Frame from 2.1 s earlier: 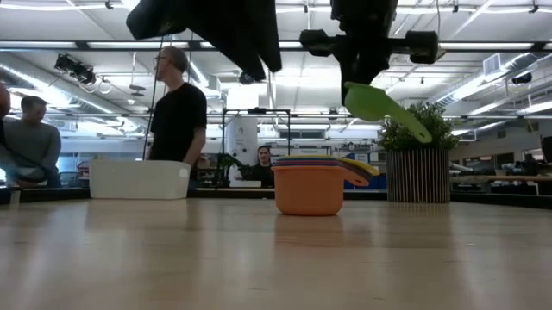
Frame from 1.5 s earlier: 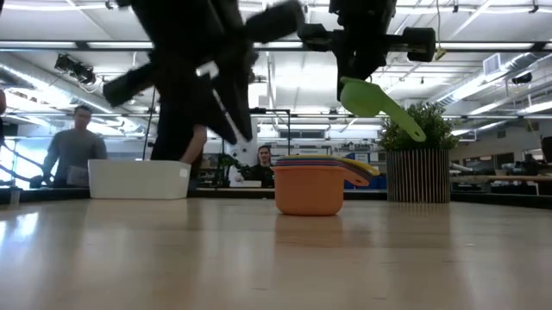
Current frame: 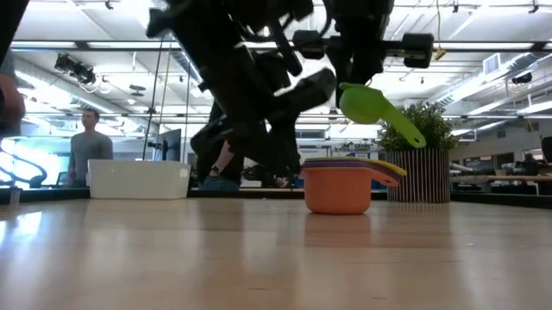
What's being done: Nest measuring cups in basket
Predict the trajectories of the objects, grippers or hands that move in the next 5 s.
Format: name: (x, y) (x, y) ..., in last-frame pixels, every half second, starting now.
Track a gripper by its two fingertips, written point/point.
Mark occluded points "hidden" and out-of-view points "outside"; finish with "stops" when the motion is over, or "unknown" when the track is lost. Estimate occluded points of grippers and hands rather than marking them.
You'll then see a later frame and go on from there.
green measuring cup: (373, 109) (366, 144) (364, 147) (353, 131) (342, 109) (349, 110) (363, 129) (359, 127) (357, 134) (354, 140) (355, 144)
orange measuring cup with nested colourful cups: (341, 184) (341, 184) (315, 183) (301, 184) (312, 184) (338, 185) stops
robot's left gripper: (289, 175)/(299, 172) (251, 168)/(262, 165) (247, 168)/(258, 166) (225, 183)/(235, 183) (267, 197)/(277, 198) (282, 208)/(291, 209) stops
robot's right gripper: (343, 109)/(341, 109) (336, 142)/(334, 142) (333, 150)/(331, 150) (314, 117)/(313, 117) (313, 107)/(311, 107) (321, 112)/(320, 111) (335, 131)/(333, 131) (330, 129)/(327, 129) (330, 127)/(324, 127) (332, 128)/(322, 127) (343, 150)/(333, 149)

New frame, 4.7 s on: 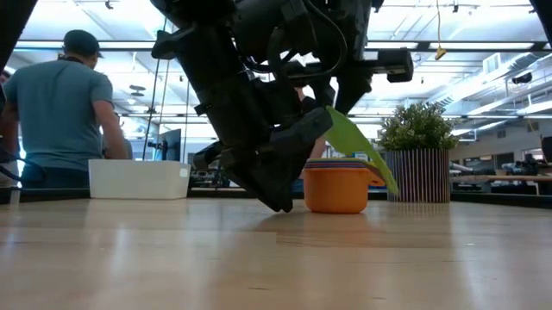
green measuring cup: (354, 142) (356, 146) (358, 150) (362, 151) (364, 127) (361, 134) (356, 148) (356, 158) (356, 165) stops
robot's left gripper: (281, 210)/(291, 210) (281, 210)/(291, 210) (281, 210)/(290, 210) (278, 211)/(287, 211) (277, 211)/(286, 212) (280, 190)/(289, 190) (280, 182)/(289, 181) (280, 182)/(289, 181) (264, 183)/(272, 183) (260, 159)/(261, 159) (255, 148)/(256, 148)
robot's right gripper: (335, 132)/(325, 131) (334, 149)/(325, 148) (333, 149)/(329, 149) (338, 148)/(334, 148) (334, 123)/(330, 123) (343, 138)/(339, 138) (342, 137)/(328, 137) (340, 124)/(328, 123) (403, 91)/(402, 92) (421, 45)/(421, 45) outside

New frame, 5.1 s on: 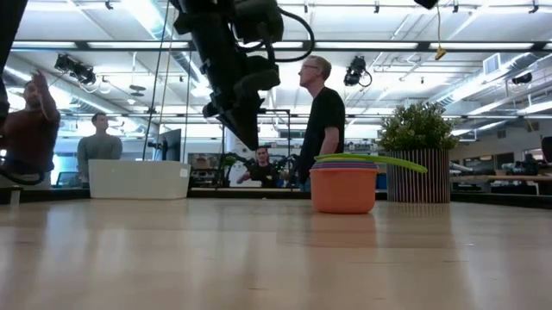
robot's left gripper: (255, 149)/(256, 149) (265, 144)/(266, 144) (283, 134)/(284, 134) (301, 167)/(301, 166) (316, 174)/(317, 174) (320, 176)/(320, 176) (322, 176)/(322, 176) (263, 142)/(264, 141) (155, 51)/(156, 50) outside outside
robot's right gripper: (417, 0)/(417, 0) (397, 74)/(397, 74) (400, 136)/(400, 136) (402, 178)/(402, 178) (397, 182)/(397, 182) (386, 181)/(386, 181) (378, 177)/(378, 177) (389, 103)/(389, 103) (391, 24)/(391, 24) (399, 14)/(399, 15) (402, 11)/(402, 11)

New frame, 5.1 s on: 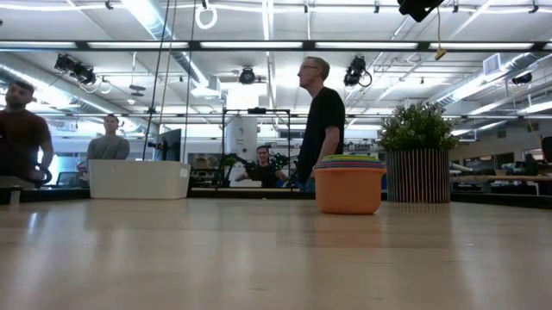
small dark purple measuring cup: hidden hidden hidden hidden hidden hidden hidden hidden (4, 60) (222, 22) (299, 40)
robot's left gripper: outside outside outside outside outside outside outside outside outside (195, 47)/(196, 46) (292, 58)/(292, 57)
robot's right gripper: (402, 11)/(402, 11) (398, 7)/(398, 7) (398, 7)/(398, 8) (398, 7)/(398, 8) (398, 7)/(398, 8) (395, 4)/(395, 4) (395, 4)/(395, 4) (395, 4)/(395, 5) outside outside (391, 0)/(391, 0)

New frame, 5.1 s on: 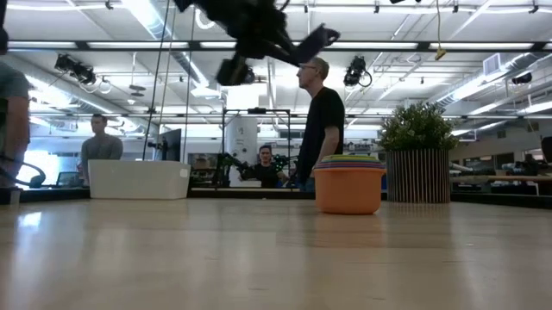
small dark purple measuring cup: (314, 44) (348, 92) (346, 115) (345, 138) (348, 143) (353, 145) (355, 147) (358, 156) stops
robot's left gripper: (300, 62)/(301, 61) (336, 101)/(336, 100) (325, 131)/(326, 131) (326, 152)/(327, 151) (326, 152)/(331, 149) (331, 149)/(337, 145) (334, 149)/(338, 146) (328, 151)/(341, 142) (316, 144)/(318, 143) (285, 146)/(285, 146) (271, 148)/(271, 148)
robot's right gripper: (391, 0)/(391, 1) (392, 4)/(391, 4) (390, 4)/(390, 4) (390, 3)/(390, 3) (390, 3)/(390, 3) (390, 3)/(390, 3) (390, 3)/(390, 3) (390, 3)/(390, 3) (416, 27)/(416, 27) (408, 60)/(408, 60) (399, 114)/(399, 115)

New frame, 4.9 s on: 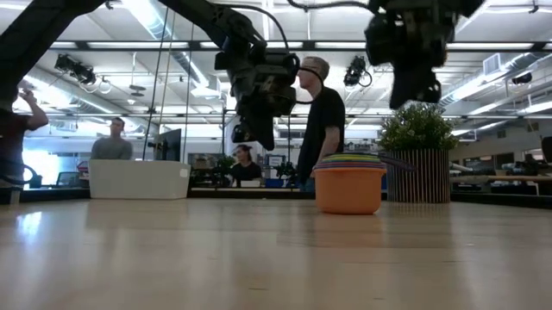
robot's left gripper: (271, 148)/(271, 148) (280, 151)/(280, 151) (294, 181)/(295, 181) (317, 183)/(317, 183) (326, 193)/(326, 193) (331, 192)/(331, 192) (306, 198)/(306, 198) (282, 174)/(283, 174) (264, 143)/(264, 143) (232, 127)/(232, 127) (193, 93)/(193, 93)
robot's right gripper: (392, 106)/(392, 106) (422, 143)/(422, 143) (426, 163)/(426, 163) (404, 177)/(404, 178) (388, 174)/(388, 174) (384, 172)/(384, 172) (382, 152)/(382, 152) (401, 117)/(401, 117) (391, 116)/(390, 117) (390, 120)/(387, 121) (386, 122)/(381, 122)

